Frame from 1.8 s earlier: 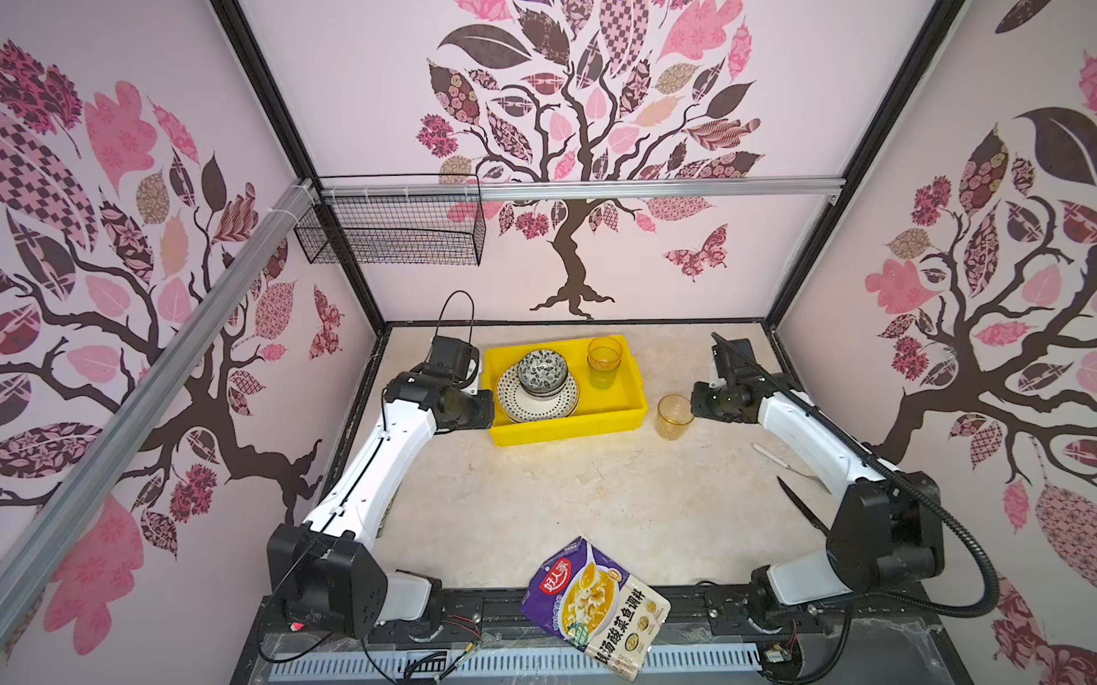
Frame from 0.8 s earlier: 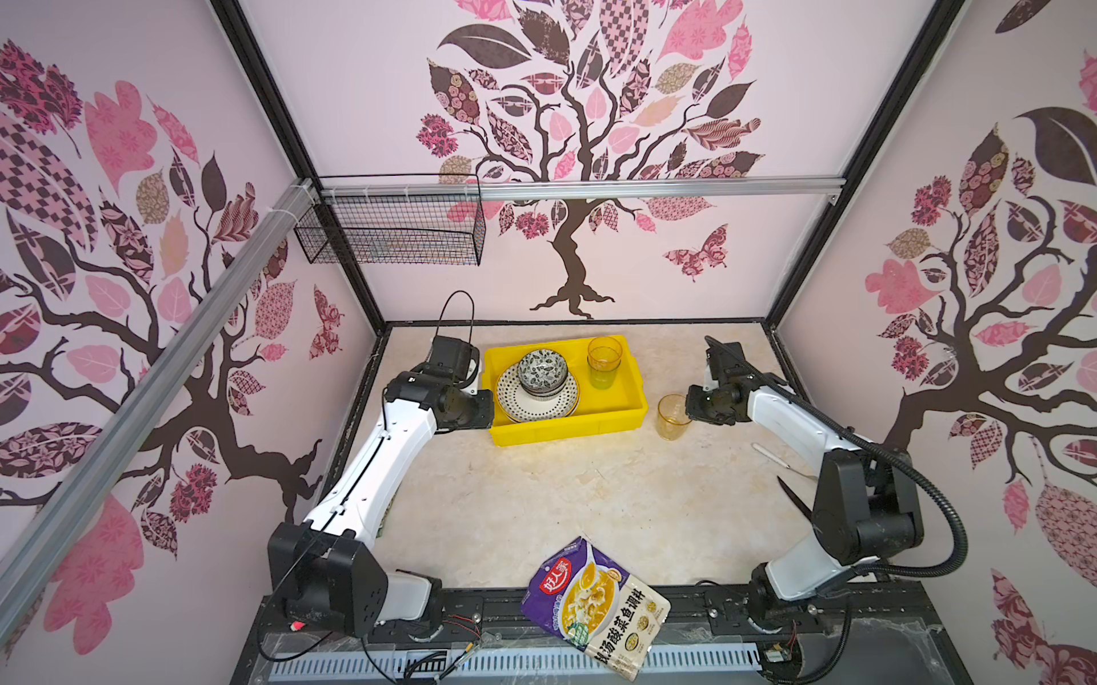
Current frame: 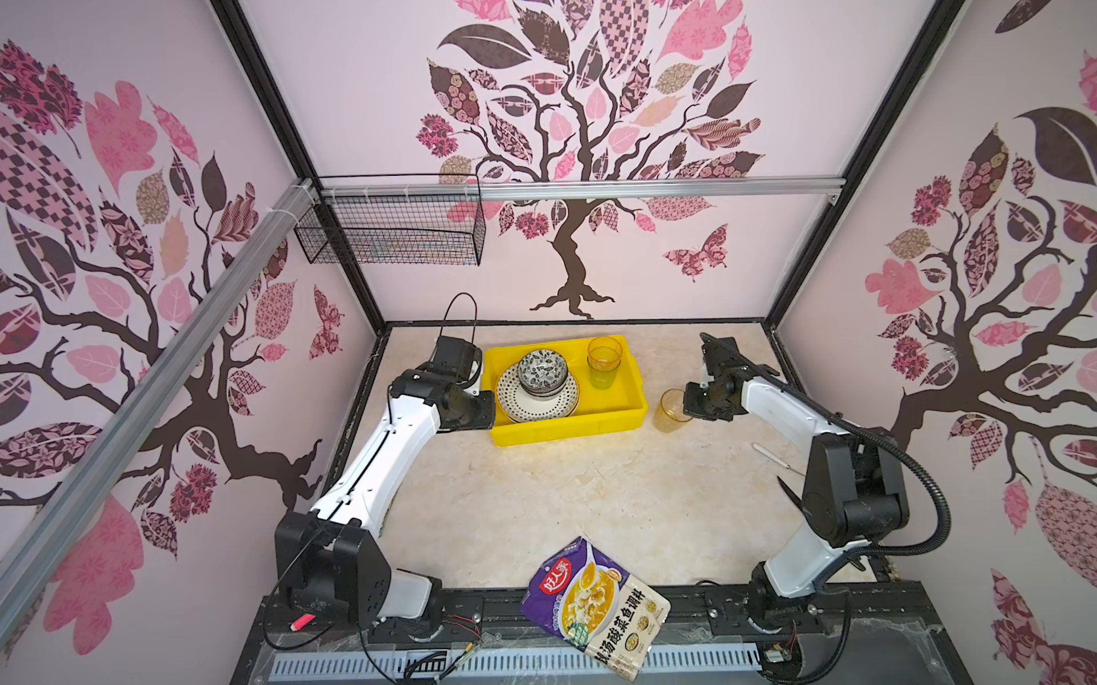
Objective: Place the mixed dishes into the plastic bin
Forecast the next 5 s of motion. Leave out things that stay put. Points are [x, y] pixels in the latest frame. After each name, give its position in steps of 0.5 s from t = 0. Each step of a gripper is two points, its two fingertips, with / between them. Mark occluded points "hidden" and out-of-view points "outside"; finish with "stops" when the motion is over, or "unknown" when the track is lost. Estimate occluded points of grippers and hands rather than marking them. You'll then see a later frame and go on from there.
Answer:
amber translucent cup: [672, 411] [672, 401] [673, 384] [668, 361] [651, 348] [634, 334] [620, 329] [613, 338] [609, 348] stops
robot's right gripper: [691, 410]/[693, 411] [692, 401]/[694, 401] [693, 385]/[695, 385] [688, 361]/[690, 361] [672, 337]/[675, 338] [654, 328]/[656, 328] [636, 325]/[638, 325] [630, 333]/[632, 333] [627, 339]/[629, 339] [625, 345]/[627, 345] [623, 348]/[625, 347]

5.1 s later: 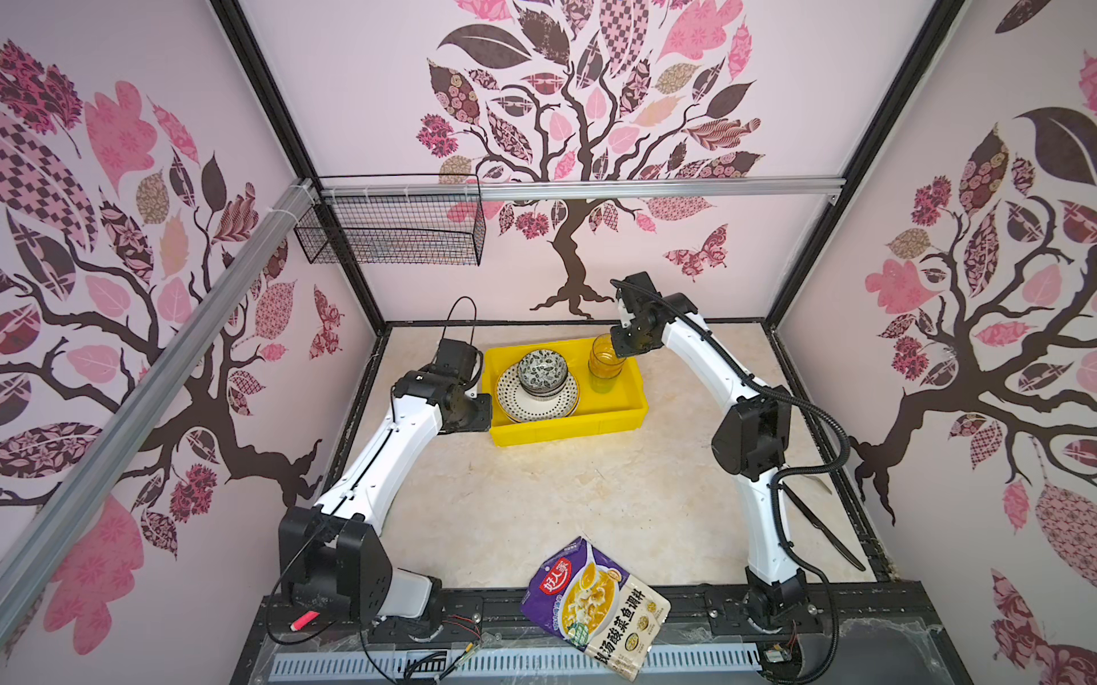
robot's left gripper: [469, 421]/[487, 420] [470, 419]/[487, 418] [467, 417]/[485, 416] [456, 410]/[474, 408] [435, 389]/[455, 386] [423, 364]/[444, 359] [393, 398]/[429, 382] [397, 405]/[438, 391] [411, 417]/[452, 407] stops
robot's right gripper: [622, 348]/[624, 347] [617, 348]/[624, 346] [615, 343]/[625, 341] [623, 321]/[636, 319] [650, 325]/[670, 323] [690, 346]/[712, 348] [720, 390]/[746, 398] [721, 407]/[755, 417] [713, 404]/[753, 412] [704, 409]/[743, 414] [704, 409]/[743, 414]

